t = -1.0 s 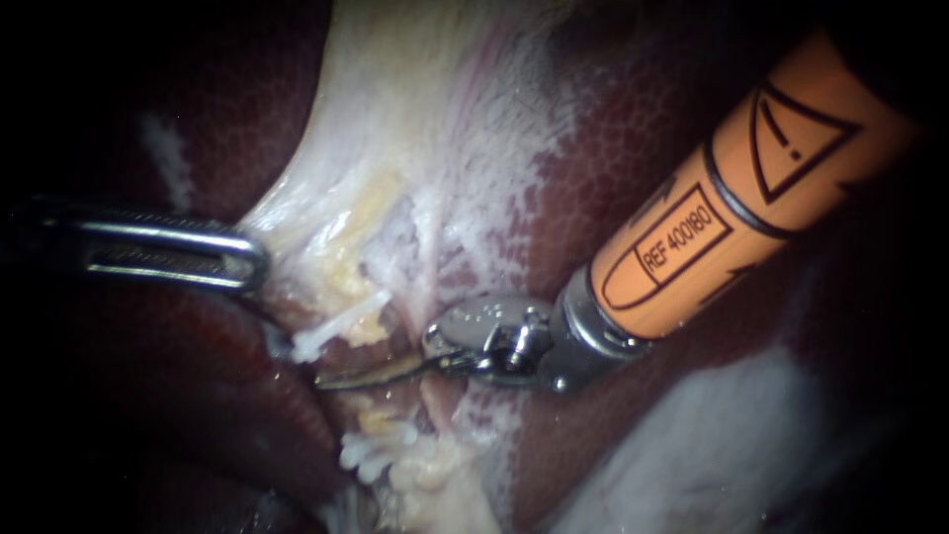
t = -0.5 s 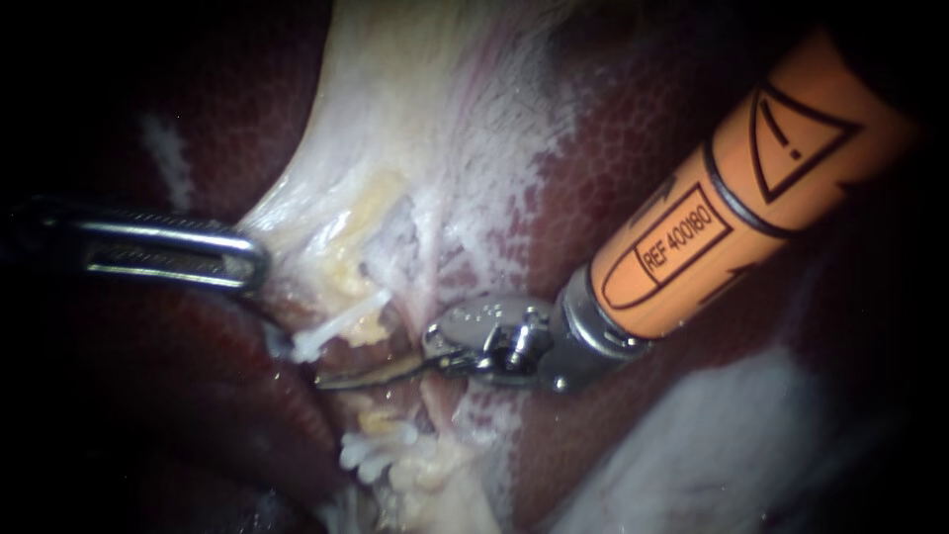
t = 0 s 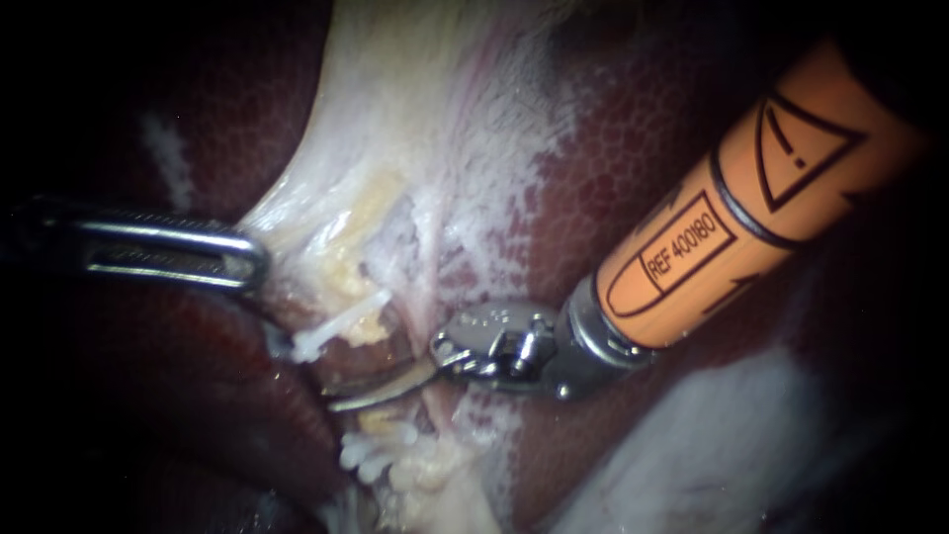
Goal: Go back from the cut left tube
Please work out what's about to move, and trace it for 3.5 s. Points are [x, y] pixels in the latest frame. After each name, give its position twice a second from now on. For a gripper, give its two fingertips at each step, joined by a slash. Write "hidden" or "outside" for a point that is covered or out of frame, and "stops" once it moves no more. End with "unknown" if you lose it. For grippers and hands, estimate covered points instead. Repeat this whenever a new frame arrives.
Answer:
pale gallbladder with clipped duct: [378, 156] [378, 156] [378, 156] [380, 155] [381, 155] [384, 155] [394, 157] [411, 160]
left gripper: [262, 257]/[258, 280] [263, 257]/[258, 280] [265, 257]/[260, 280] [269, 256]/[264, 280] [273, 256]/[267, 279] [280, 257]/[274, 281] [306, 268]/[300, 292] [350, 277]/[344, 300]
right gripper (scissors): [328, 409]/[322, 392] [354, 427]/[336, 372] [414, 429]/[392, 370] [468, 415]/[449, 343] [522, 401]/[506, 315] [568, 389]/[554, 292] [580, 382]/[566, 285] [586, 374]/[571, 280]

